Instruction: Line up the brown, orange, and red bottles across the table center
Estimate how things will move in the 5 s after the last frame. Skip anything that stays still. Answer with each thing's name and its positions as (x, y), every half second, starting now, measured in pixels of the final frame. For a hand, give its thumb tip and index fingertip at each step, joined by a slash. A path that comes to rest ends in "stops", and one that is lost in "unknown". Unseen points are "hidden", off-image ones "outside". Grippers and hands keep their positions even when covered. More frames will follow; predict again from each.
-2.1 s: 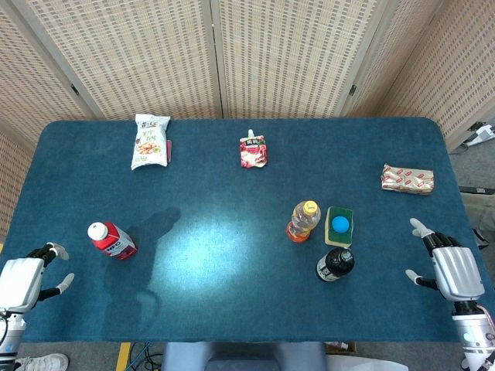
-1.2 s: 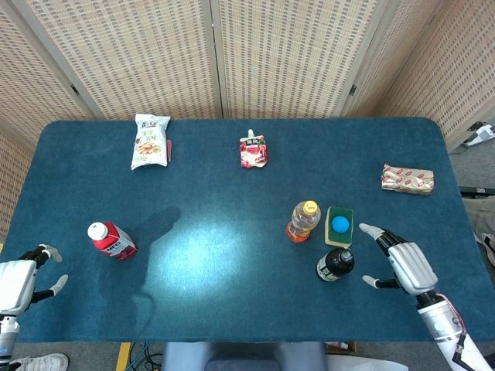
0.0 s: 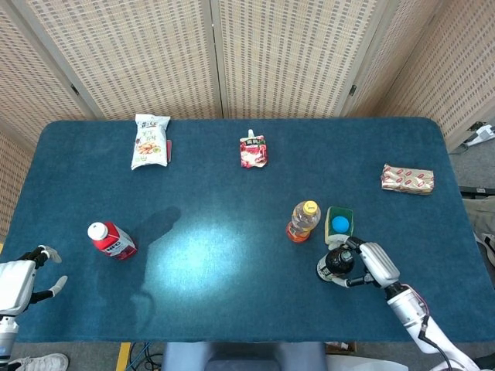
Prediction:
dark brown bottle: (335, 264) (323, 263) (294, 261) (264, 255) (241, 246) (230, 238) (227, 233) stops
left robot hand: (66, 277)/(60, 260) (63, 277)/(57, 261) (60, 275)/(54, 260) (54, 273)/(48, 258) (45, 270)/(38, 256) (38, 269)/(31, 254) (35, 267)/(26, 254) (36, 267)/(28, 255) (38, 268)/(29, 256) (40, 269)/(31, 257) (44, 271)/(36, 258)
right robot hand: (333, 279)/(329, 240) (319, 277)/(316, 246) (290, 276)/(285, 245) (259, 272)/(253, 242) (237, 262)/(230, 232) (226, 254)/(219, 224) (223, 248)/(217, 214) (227, 247)/(215, 206) (230, 247)/(216, 196) (236, 248)/(223, 193) (249, 256)/(235, 198)

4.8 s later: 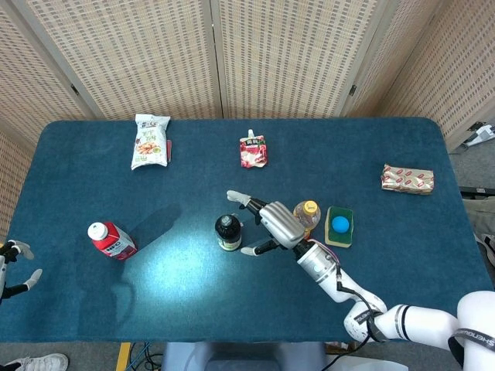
orange bottle with yellow cap: (303, 221) (303, 221) (303, 221) (303, 221) (303, 221) (303, 221) (303, 221) (303, 221) (303, 222) (299, 225) (286, 226)
left robot hand: (41, 270)/(33, 257) (48, 272)/(40, 260) (56, 274)/(49, 262) (60, 276)/(53, 264) (58, 275)/(51, 263) (57, 274)/(50, 262) (57, 274)/(50, 262) (56, 274)/(49, 262) (55, 274)/(48, 262) (54, 274)/(46, 261) (51, 273)/(43, 261)
right robot hand: (241, 250)/(227, 193) (261, 265)/(245, 206) (308, 260)/(300, 231) (332, 241)/(326, 200) (328, 229)/(325, 189) (325, 224)/(325, 184) (316, 231)/(318, 191) (305, 235)/(304, 197) (295, 235)/(294, 202) (287, 234)/(288, 211) (274, 236)/(274, 212)

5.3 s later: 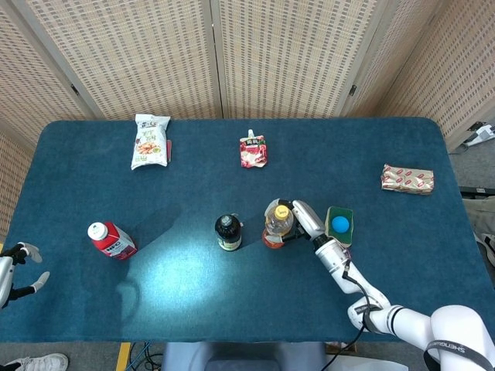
red bottle with white cap: (113, 240) (113, 240) (113, 240) (113, 240) (113, 240) (113, 240) (113, 240) (113, 240) (113, 241) (114, 246) (128, 240)
left robot hand: (49, 273)/(41, 260) (48, 273)/(41, 261) (50, 273)/(42, 261) (55, 274)/(48, 258) (66, 276)/(61, 250) (80, 271)/(74, 243) (93, 271)/(75, 224) (114, 258)/(94, 213) (125, 255)/(108, 213) (125, 254)/(116, 226) (136, 248)/(127, 218)
right robot hand: (266, 237)/(265, 213) (265, 239)/(262, 205) (274, 239)/(269, 189) (307, 238)/(303, 183) (360, 244)/(359, 188) (385, 267)/(384, 211) (383, 278)/(381, 222) (386, 279)/(385, 224) stops

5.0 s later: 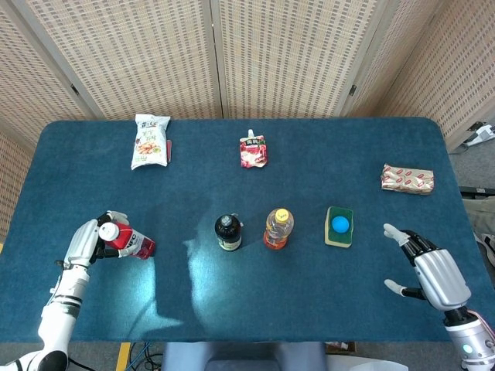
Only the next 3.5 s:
red bottle with white cap: (128, 240) (143, 234) (153, 232) (158, 232) stops
left robot hand: (136, 248)/(127, 218) (150, 244)/(142, 210) (158, 242)/(153, 208) (163, 243)/(158, 209) (165, 243)/(160, 211) (161, 247)/(156, 210) (148, 254)/(140, 202) (114, 273)/(108, 222)
right robot hand: (384, 281)/(384, 225) (384, 281)/(383, 225) (385, 280)/(385, 224) (386, 280)/(385, 223) (387, 280)/(386, 224) (388, 279)/(387, 224) (391, 278)/(390, 223) (407, 271)/(408, 218)

